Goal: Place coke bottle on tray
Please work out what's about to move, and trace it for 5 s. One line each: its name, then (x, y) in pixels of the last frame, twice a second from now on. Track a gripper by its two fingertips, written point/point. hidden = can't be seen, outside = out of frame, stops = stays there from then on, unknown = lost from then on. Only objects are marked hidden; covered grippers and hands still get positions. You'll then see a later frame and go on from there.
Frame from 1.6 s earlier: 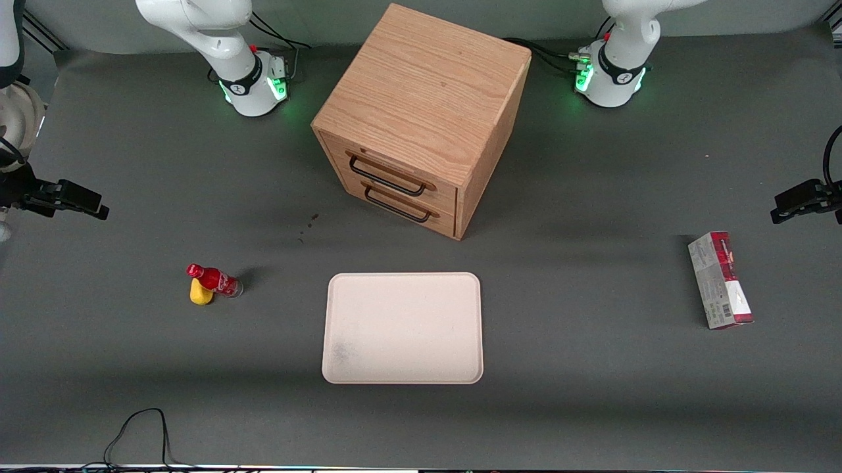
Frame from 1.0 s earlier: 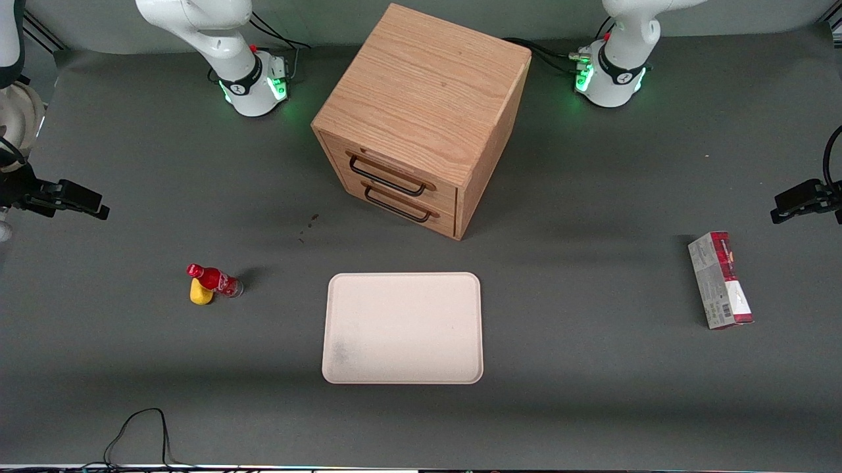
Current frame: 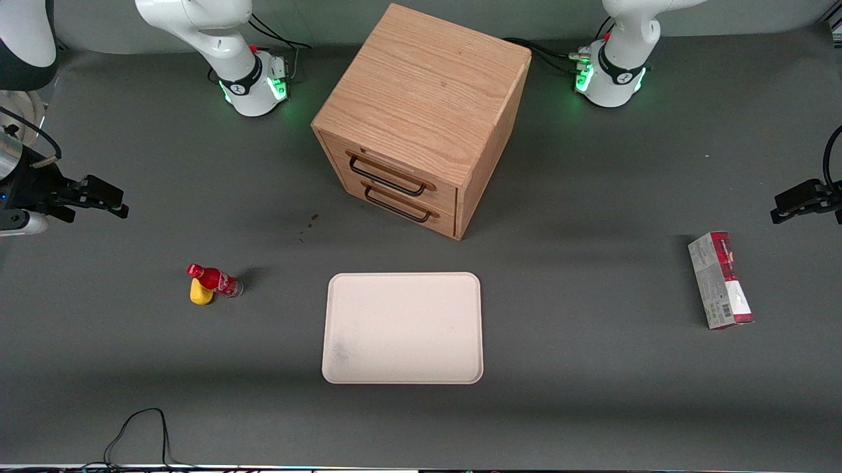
red coke bottle: (218, 281) (218, 281) (218, 281) (218, 281) (218, 281) (218, 281) (218, 281) (219, 281) (202, 278) (168, 262) (135, 233)
gripper: (77, 218)/(125, 214) (120, 251)/(164, 247) (156, 268)/(196, 265) (171, 267)/(209, 264) (179, 270)/(215, 268) (179, 278)/(216, 275) (182, 276)/(218, 273) (194, 277)/(209, 276) (184, 276)/(197, 275) (112, 250)/(129, 248) (66, 209)/(85, 207)

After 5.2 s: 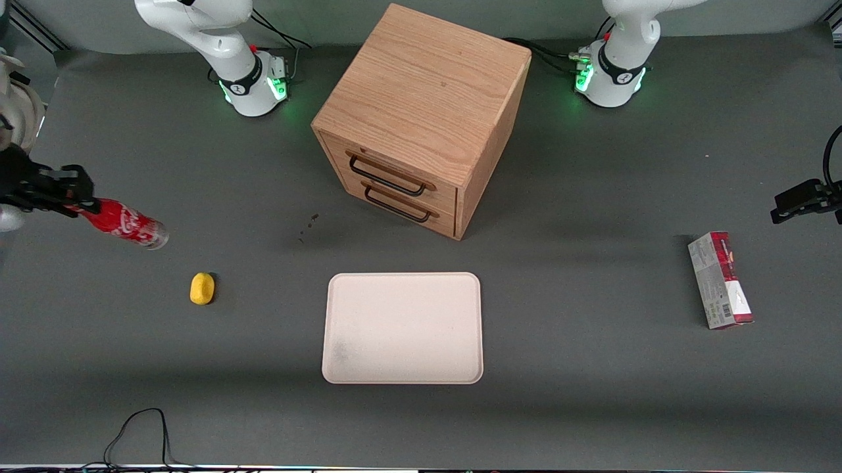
red coke bottle: (124, 222) (231, 258) (299, 291) (327, 315) (335, 331) (337, 339) stops
gripper: (83, 213)/(102, 209) (199, 258)/(217, 251) (288, 284)/(305, 277) (304, 305)/(319, 299) (321, 329)/(334, 323) (322, 337)/(335, 332) (310, 338)/(340, 327) (253, 296)/(300, 284) (158, 252)/(211, 246) (91, 227)/(144, 227) (56, 211)/(107, 214)

